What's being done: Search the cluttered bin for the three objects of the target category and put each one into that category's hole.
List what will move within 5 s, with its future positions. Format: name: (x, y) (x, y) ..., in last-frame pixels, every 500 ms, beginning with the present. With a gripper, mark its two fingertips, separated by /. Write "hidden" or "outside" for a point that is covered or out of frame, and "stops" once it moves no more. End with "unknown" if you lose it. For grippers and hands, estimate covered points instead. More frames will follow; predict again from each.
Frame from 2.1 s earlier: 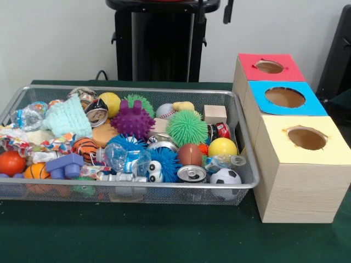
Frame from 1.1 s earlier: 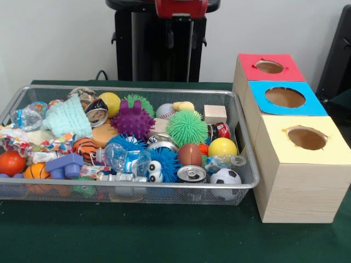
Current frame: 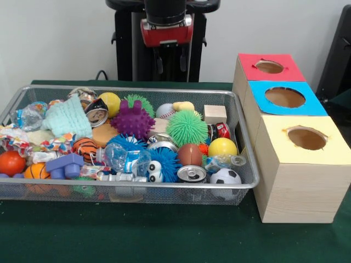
gripper: (178, 71)/(161, 74) (173, 71)/(155, 73) (172, 66)/(153, 67) (203, 81)/(186, 83) (231, 102)/(215, 106) (234, 123)/(217, 126) (235, 137)/(218, 140) (237, 142)/(219, 145) (236, 155)/(217, 158) (235, 158)/(216, 160) (232, 159)/(214, 161)

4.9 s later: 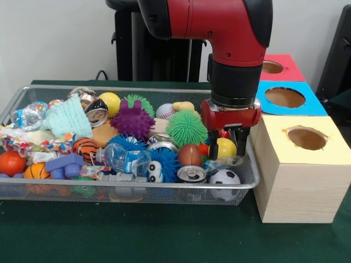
crushed clear plastic bottle: (219, 166) (216, 169) (212, 169) (210, 169) (210, 169) (209, 168) (209, 166) stops
small soccer ball: (224, 185) (221, 186) (219, 186) (218, 186) (217, 186) (218, 186) (219, 185) stops
gripper: (234, 158)/(215, 160) (228, 164)/(209, 166) (221, 164)/(202, 166) (218, 165)/(198, 167) (217, 165)/(199, 167) (217, 165)/(199, 167) (217, 159)/(201, 161) (215, 136)/(215, 136) (226, 126)/(208, 128) (227, 127)/(207, 129) (226, 137)/(207, 139)

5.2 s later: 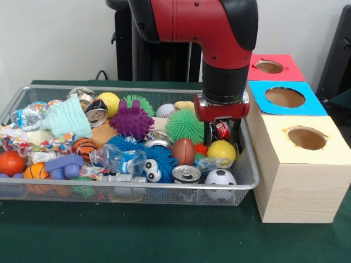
gripper: (226, 144)/(208, 146) (228, 150)/(209, 152) (230, 149)/(211, 152) (234, 146)/(214, 149) (244, 151)/(224, 154) (252, 168)/(231, 171) (253, 173)/(231, 177) (252, 173)/(231, 176) (242, 158)/(220, 160) (233, 155)/(211, 158) (233, 164)/(212, 167)

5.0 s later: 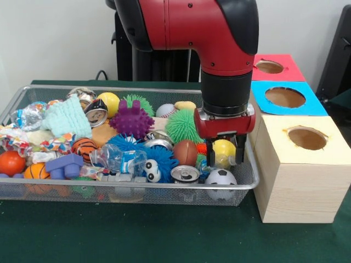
crushed clear plastic bottle: (216, 165) (214, 164) (214, 164) (211, 158) (210, 155) (210, 155) (210, 156) (208, 160) (208, 160) (205, 159) (204, 154)
gripper: (233, 164)/(212, 167) (231, 165)/(212, 168) (232, 165)/(212, 168) (234, 152)/(214, 155) (234, 143)/(215, 146) (234, 143)/(215, 146) (232, 156)/(214, 159) (230, 165)/(212, 168) (229, 167)/(211, 171) (223, 170)/(222, 170) (223, 170)/(222, 170)

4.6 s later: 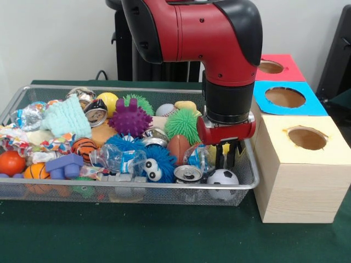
crushed clear plastic bottle: (204, 159) (204, 153) (204, 142) (203, 114) (208, 99) (227, 103) (231, 149) (231, 158) stops
gripper: (223, 170)/(222, 170) (223, 170)/(222, 170) (222, 150)/(221, 150) (214, 120)/(214, 120) (222, 106)/(222, 106) (236, 91)/(236, 91) (250, 80)/(250, 80) (250, 82)/(250, 82) (244, 93)/(240, 93) (245, 100)/(227, 103) (245, 111)/(226, 114)

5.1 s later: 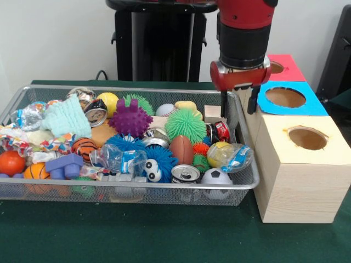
crushed clear plastic bottle: (231, 158) (231, 158) (231, 158) (231, 158) (230, 159) (230, 159) (230, 161) (230, 162) (220, 167) (228, 170) (221, 172)
small soccer ball: (217, 184) (217, 184) (217, 184) (217, 184) (217, 185) (217, 185) (217, 186) (216, 186) (211, 186) (212, 185) (198, 182)
crushed black and silver can: (185, 181) (185, 181) (185, 181) (185, 181) (185, 181) (185, 181) (184, 181) (184, 181) (179, 180) (180, 180) (171, 178)
gripper: (245, 115)/(226, 118) (244, 134)/(225, 138) (244, 140)/(225, 144) (245, 148)/(226, 152) (244, 151)/(225, 155) (245, 152)/(225, 155) (244, 153)/(225, 157) (245, 153)/(229, 157) (228, 169)/(228, 169) (237, 175)/(235, 176) (237, 174)/(217, 178)

